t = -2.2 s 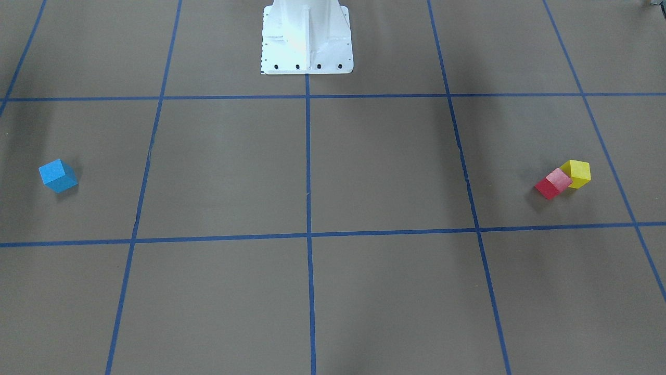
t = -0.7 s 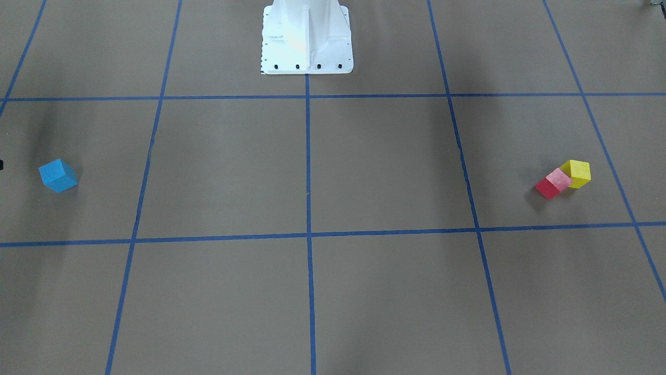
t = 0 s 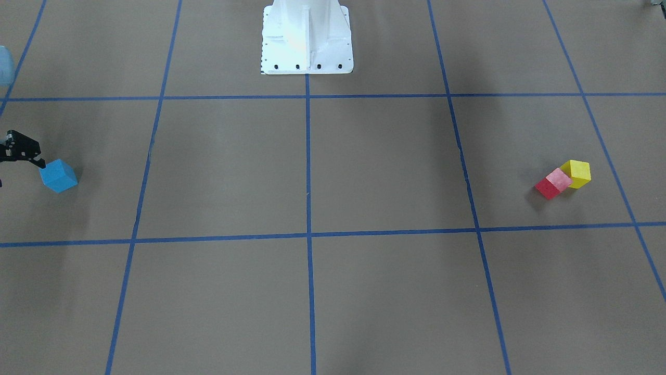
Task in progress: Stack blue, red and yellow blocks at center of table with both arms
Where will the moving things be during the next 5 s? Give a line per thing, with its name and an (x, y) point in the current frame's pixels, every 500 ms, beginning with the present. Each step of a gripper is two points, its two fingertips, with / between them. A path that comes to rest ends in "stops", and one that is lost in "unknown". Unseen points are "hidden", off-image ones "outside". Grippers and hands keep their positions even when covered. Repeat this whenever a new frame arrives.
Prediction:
blue block: (58, 176) (58, 176) (63, 177) (76, 182) (100, 185) (235, 184) hidden hidden hidden hidden (310, 189)
robot's right gripper: (53, 165)/(14, 183) (69, 165)/(32, 183) (77, 171)/(42, 188) (68, 186)/(46, 195) (115, 187)/(89, 196) (244, 195)/(219, 197) (300, 196)/(278, 196) (316, 193)/(294, 193) (319, 192)/(298, 192) (324, 192)/(296, 193) (314, 198)/(274, 200)

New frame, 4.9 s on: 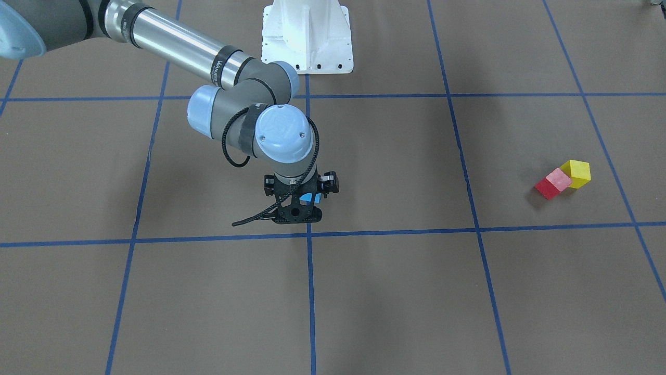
red block: (553, 183) (553, 183) (553, 183) (553, 183) (553, 183) (553, 183) (553, 183) (553, 184) (554, 184) (555, 184) (513, 173)
robot's left gripper: outside (655, 125)/(616, 128) (604, 148)/(571, 157) (572, 165)/(544, 176) (564, 163)/(537, 173) (561, 167)/(533, 178) (560, 171)/(532, 182) (559, 176)/(533, 186) (564, 178)/(539, 187) (563, 182)/(546, 188) (575, 179)/(557, 185)
robot's right gripper: (323, 195)/(284, 197) (259, 208)/(217, 212) (206, 218)/(161, 226) (198, 218)/(153, 226) (197, 218)/(152, 227) (198, 218)/(153, 226) (200, 216)/(154, 225) (201, 216)/(155, 224) stops

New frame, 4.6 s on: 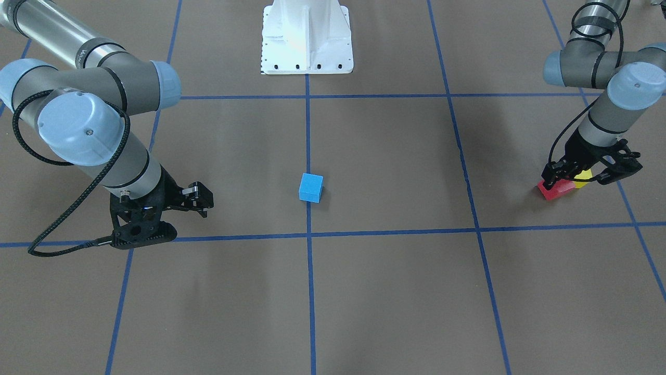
red block: (556, 184) (502, 169) (449, 155) (389, 156) (322, 175) (309, 180) stops
robot's left gripper: (565, 183)/(548, 188) (575, 175)/(556, 180) (500, 150)/(474, 153) (387, 147)/(362, 146) (328, 178)/(304, 174) (320, 181)/(297, 177) (319, 185)/(297, 181) (319, 186)/(297, 182) (321, 186)/(299, 181) (323, 185)/(301, 181) (331, 182)/(297, 178)
robot's right gripper: (204, 214)/(159, 222) (203, 213)/(158, 222) (140, 224)/(91, 233) (9, 230)/outside outside outside stops

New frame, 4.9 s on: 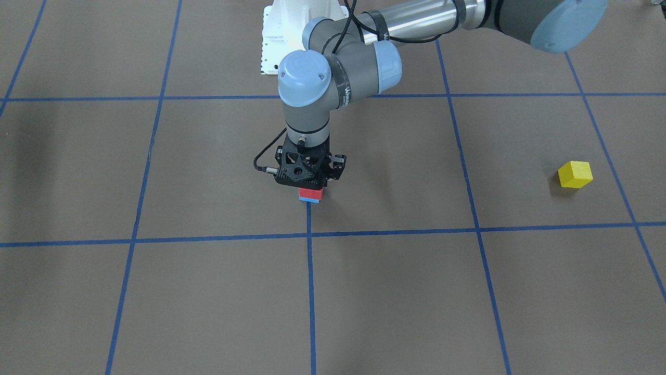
robot's left gripper: (327, 184)/(300, 180) (340, 169)/(300, 164) (422, 164)/(378, 158) (575, 178)/(528, 172) (628, 187)/(584, 181) (631, 189)/(590, 186) (626, 186)/(587, 185) (603, 186)/(566, 184) (604, 186)/(568, 185) (603, 183)/(568, 182) (598, 180)/(564, 178)

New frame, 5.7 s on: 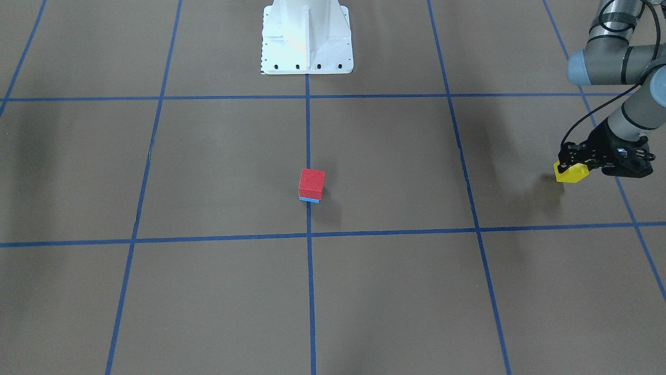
yellow block: (571, 170) (555, 160) (480, 157) (399, 155) (341, 155) (322, 162) (314, 167) (311, 171) stops
robot's left gripper: (581, 173)/(561, 171) (555, 162)/(532, 161) (477, 160)/(451, 157) (386, 159)/(361, 155) (346, 169)/(321, 165) (330, 173)/(307, 169) (323, 174)/(300, 170) (322, 174)/(299, 170) (322, 176)/(299, 172) (328, 177)/(293, 171) (333, 172)/(290, 165)

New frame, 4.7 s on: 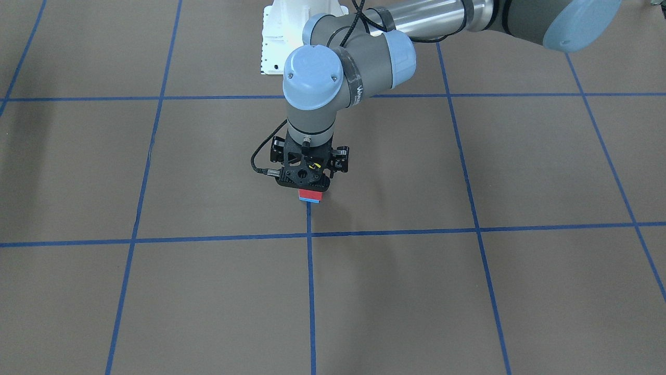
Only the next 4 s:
robot's left gripper: (330, 176)/(290, 169) (355, 158)/(310, 152) (507, 144)/(462, 140) outside/(636, 129) outside outside outside stops

